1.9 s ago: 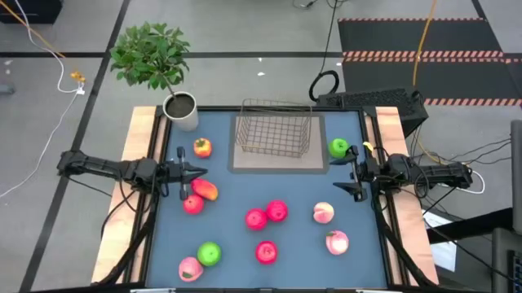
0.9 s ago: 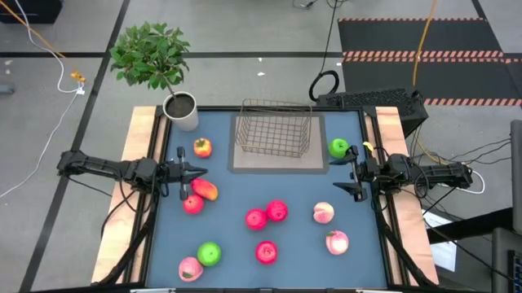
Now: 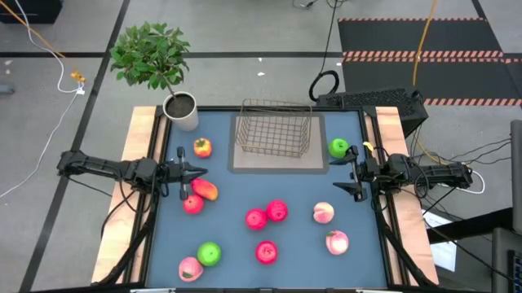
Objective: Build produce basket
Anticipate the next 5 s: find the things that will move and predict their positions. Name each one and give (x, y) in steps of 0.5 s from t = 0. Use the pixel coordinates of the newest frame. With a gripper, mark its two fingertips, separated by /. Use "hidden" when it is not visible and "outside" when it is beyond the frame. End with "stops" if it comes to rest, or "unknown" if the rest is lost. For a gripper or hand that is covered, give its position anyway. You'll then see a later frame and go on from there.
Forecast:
red-yellow tomato: (202, 147) (202, 147) (202, 147) (202, 147) (202, 147) (202, 147) (202, 147) (202, 147) (202, 147) (205, 141) (221, 124)
robot's left gripper: (209, 171)/(209, 172) (209, 171)/(209, 172) (209, 171)/(209, 172) (208, 170)/(208, 171) (206, 167)/(206, 168) (204, 153)/(205, 155) (191, 139)/(203, 149) (193, 138)/(208, 146) (196, 141)/(210, 148) (200, 139)/(212, 145) (219, 114)/(229, 125)
robot's right gripper: (333, 184)/(330, 165) (333, 184)/(330, 165) (333, 184)/(330, 165) (334, 183)/(331, 164) (344, 176)/(340, 156) (344, 176)/(339, 158) (339, 154)/(343, 138) (341, 133)/(353, 124) (340, 130)/(352, 123) (352, 122)/(367, 119) (345, 125)/(360, 121)

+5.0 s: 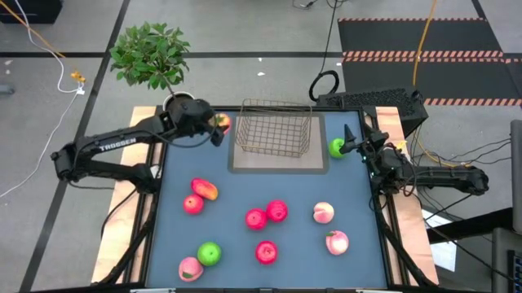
red-yellow tomato: (221, 124) (251, 107) (263, 112) (256, 125) (257, 128) (257, 131) stops
robot's left gripper: (219, 114)/(229, 125) (251, 96)/(259, 112) (264, 103)/(270, 118) (259, 117)/(264, 131) (259, 119)/(266, 132) (257, 119)/(266, 133) (256, 111)/(264, 128) (257, 114)/(266, 131) (249, 144)/(255, 164) (258, 177)/(260, 200) (277, 192)/(276, 214)
robot's right gripper: (345, 125)/(360, 121) (343, 126)/(358, 122) (342, 127)/(357, 122) (342, 128)/(356, 123) (342, 128)/(356, 123) (342, 128)/(356, 123) (338, 130)/(352, 124) (333, 134)/(344, 127) (323, 158)/(324, 150) (334, 150)/(333, 137) (331, 140)/(335, 130)

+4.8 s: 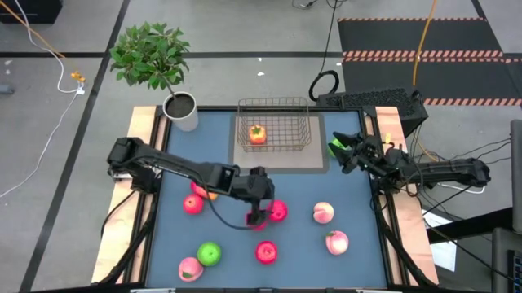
red pomegranate: (277, 211) (277, 211) (277, 211) (278, 212) (278, 212) (277, 212) (281, 184) (277, 161) (274, 137) (269, 120) (268, 121)
robot's left gripper: (275, 189)/(274, 212) (282, 198)/(280, 219) (283, 199)/(283, 220) (281, 202)/(280, 223) (281, 203)/(280, 222) (282, 203)/(281, 221) (286, 170)/(286, 190) (277, 106)/(284, 121) (271, 106)/(279, 118) (267, 113)/(275, 125) (268, 113)/(275, 127)

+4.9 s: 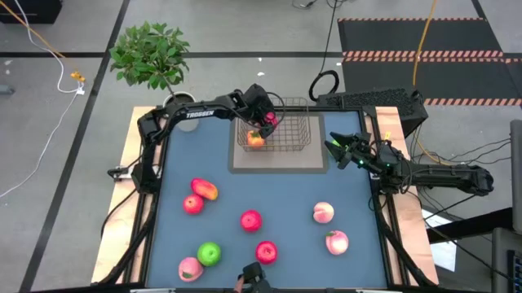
red-orange mango: (205, 189) (205, 189) (205, 189) (205, 189) (205, 189) (205, 189) (206, 187) hidden hidden (264, 112) (258, 120)
robot's left gripper: (267, 113)/(274, 126) (269, 111)/(277, 126) (268, 118)/(272, 136) (242, 188)/(240, 205) (212, 174)/(213, 196) (206, 179)/(203, 198) (207, 181)/(205, 195) (220, 166)/(218, 182) (254, 116)/(259, 133) (259, 108)/(265, 121) (256, 113)/(261, 125)

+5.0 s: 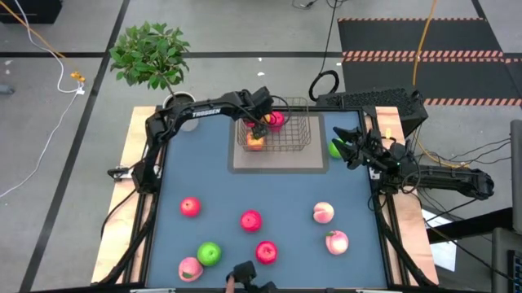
robot's left gripper: (256, 113)/(261, 125) (260, 112)/(266, 129) (277, 123)/(280, 145) (269, 192)/(276, 214) (219, 236)/(233, 253) (200, 247)/(214, 267) (204, 245)/(215, 266) (210, 249)/(221, 268) (228, 237)/(237, 254) (220, 227)/(229, 245) (232, 198)/(239, 217)
robot's right gripper: (332, 139)/(333, 128) (332, 139)/(333, 128) (340, 135)/(341, 123) (349, 134)/(349, 120) (362, 133)/(363, 116) (343, 127)/(347, 111) stops

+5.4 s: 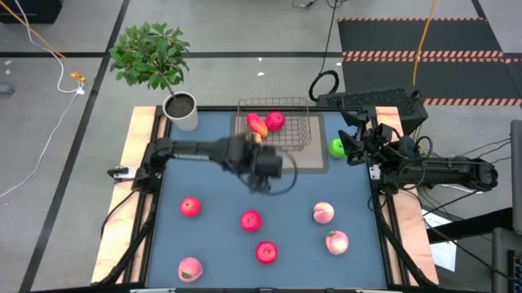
green apple: hidden (287, 107) (274, 111) (276, 122) (283, 135) (290, 130) (290, 135) stops
robot's left gripper: (255, 149)/(261, 168) (281, 97)/(290, 112) (269, 106)/(279, 118) (277, 123)/(284, 137) (275, 124)/(283, 140) (291, 119)/(298, 138) (325, 156)/(326, 179) (333, 191)/(331, 212) (328, 200)/(325, 221) (328, 200)/(325, 220) (326, 197)/(325, 214)
robot's right gripper: (339, 130)/(341, 113) (338, 130)/(340, 113) (338, 130)/(340, 113) (338, 130)/(340, 113) (338, 130)/(340, 113) (336, 131)/(337, 115) (346, 149)/(338, 130) stops

